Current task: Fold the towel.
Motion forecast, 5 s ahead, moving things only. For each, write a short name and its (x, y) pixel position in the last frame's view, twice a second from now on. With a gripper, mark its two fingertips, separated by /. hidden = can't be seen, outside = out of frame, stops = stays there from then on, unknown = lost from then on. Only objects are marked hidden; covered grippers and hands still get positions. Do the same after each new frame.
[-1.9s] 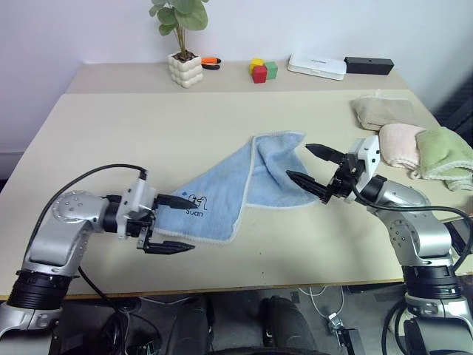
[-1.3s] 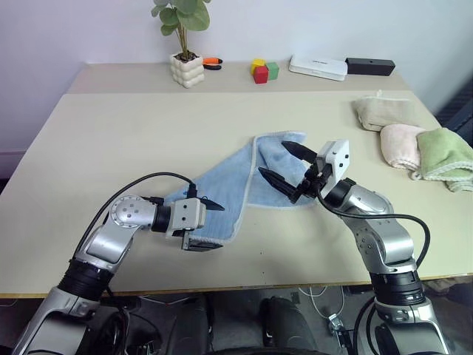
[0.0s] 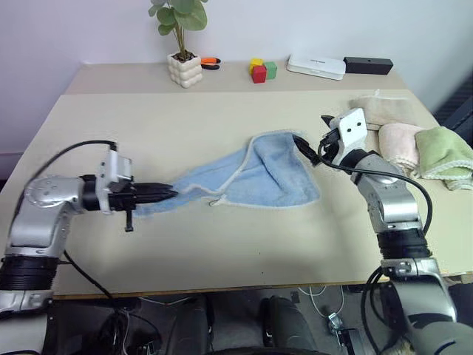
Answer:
light blue towel: (242, 177) (225, 179) (225, 180) (222, 181) (222, 180) (216, 180) (215, 183) (214, 185) (214, 185) (223, 176) (239, 152)
left gripper: (173, 187)/(178, 193) (147, 172)/(154, 177) (153, 172)/(160, 178) (154, 173)/(161, 179) (153, 169)/(160, 174) (145, 154)/(152, 158) (148, 153)/(155, 157) (152, 153)/(159, 157) (153, 154)/(160, 158) (152, 148)/(159, 152) (153, 116)/(158, 119)
right gripper: (321, 116)/(292, 135) (308, 121)/(284, 137) (302, 124)/(280, 135) (289, 130)/(274, 142) (287, 136)/(281, 141) (300, 159)/(295, 163) (298, 180)/(293, 187) (292, 191)/(288, 202) (294, 197)/(290, 203) (313, 160)/(309, 166) (327, 97)/(323, 101)

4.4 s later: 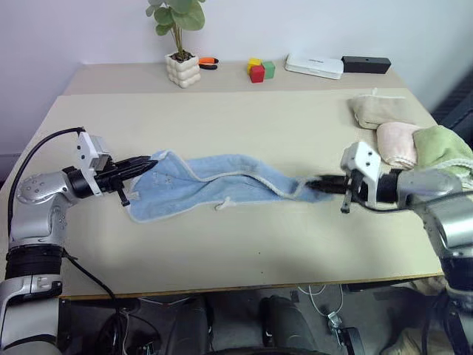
light blue towel: (219, 183) (239, 149) (235, 163) (231, 178) (232, 189) (230, 183) (228, 187) (228, 192) stops
left gripper: (152, 157)/(158, 161) (156, 111)/(161, 114) (139, 137)/(146, 141) (123, 163)/(130, 168) (123, 183)/(130, 187) (124, 160)/(132, 162) (126, 165)/(133, 165) (125, 164)/(137, 169) (112, 145)/(127, 149) (166, 117)/(173, 115) (182, 158)/(188, 159)
right gripper: (310, 178)/(305, 184) (326, 89)/(322, 92) (332, 131)/(326, 135) (339, 173)/(330, 179) (338, 183)/(330, 189) (331, 165)/(322, 169) (324, 168)/(316, 172) (323, 166)/(310, 181) (326, 147)/(310, 164) (288, 152)/(283, 154) (297, 172)/(291, 175)

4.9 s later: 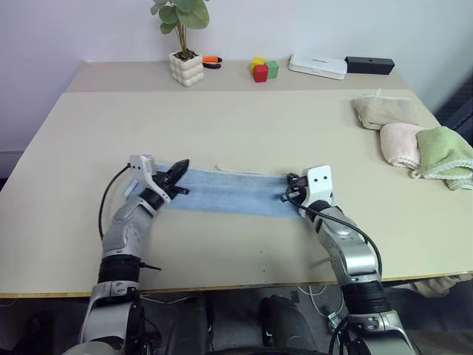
light blue towel: (230, 192) (230, 192) (230, 192) (230, 192) (230, 192) (229, 192) (250, 192) (245, 191) (232, 190) (226, 190) (223, 191)
left gripper: (185, 160)/(189, 159) (173, 152)/(185, 157) (162, 144)/(180, 156) (176, 154)/(184, 177) (182, 161)/(185, 187) (178, 161)/(183, 187) (177, 159)/(184, 185) (177, 162)/(183, 188) (176, 165)/(182, 193) stops
right gripper: (291, 173)/(287, 177) (321, 168)/(308, 167) (352, 163)/(330, 158) (338, 203)/(329, 196) (322, 212)/(316, 204) (321, 202)/(317, 197) (345, 190)/(341, 187) (308, 188)/(304, 187) (255, 187)/(250, 189) (242, 185)/(238, 188) (245, 182)/(241, 184)

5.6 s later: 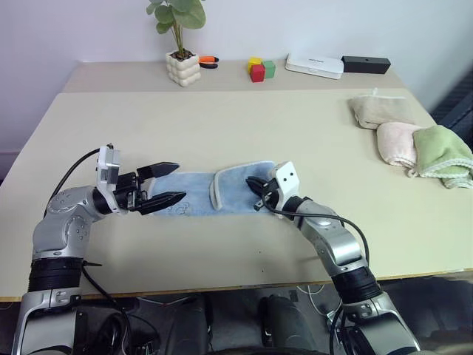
light blue towel: (220, 192) (220, 192) (220, 192) (220, 192) (220, 191) (226, 189) (238, 186) (249, 187) (261, 188) stops
left gripper: (180, 166)/(187, 193) (179, 171)/(187, 193) (178, 177)/(187, 185) (173, 203)/(176, 200) (163, 203)/(166, 196) (170, 188)/(173, 184) (197, 173)/(204, 174) (236, 182)/(248, 186) (275, 190)/(293, 199) (264, 163)/(275, 169) (247, 149)/(252, 148)
right gripper: (249, 177)/(245, 180) (251, 171)/(237, 184) (255, 151)/(236, 174) (267, 141)/(249, 168) (267, 141)/(248, 168) (286, 150)/(268, 179) (315, 163)/(297, 194) (318, 159)/(298, 190) (321, 155)/(298, 185) (301, 138)/(280, 159) (275, 151)/(264, 158)

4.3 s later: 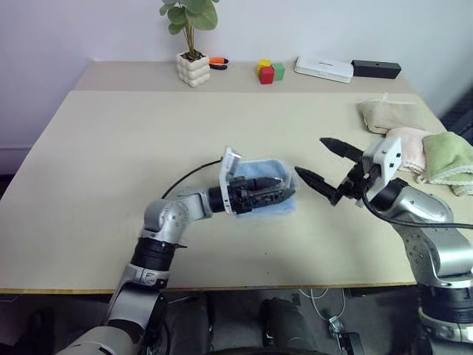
light blue towel: (262, 188) (261, 189) (261, 190) (260, 190) (259, 190) (258, 189) (262, 185) (310, 180) (374, 187) (379, 193) (378, 195)
left gripper: (282, 180)/(296, 191) (238, 137)/(243, 135) (259, 168)/(265, 168) (238, 166)/(244, 176) (217, 163)/(223, 185) (199, 160)/(206, 191) (197, 159)/(205, 189) (210, 155)/(219, 185) (226, 151)/(233, 180) (230, 153)/(236, 181) (236, 155)/(242, 183)
right gripper: (319, 139)/(294, 167) (273, 138)/(259, 146) (276, 172)/(272, 175) (279, 177)/(274, 176) (282, 182)/(275, 176) (281, 187)/(274, 178) (278, 187)/(273, 182) (325, 185)/(323, 181) (386, 195)/(385, 191) (408, 204)/(409, 196) (441, 206)/(444, 193)

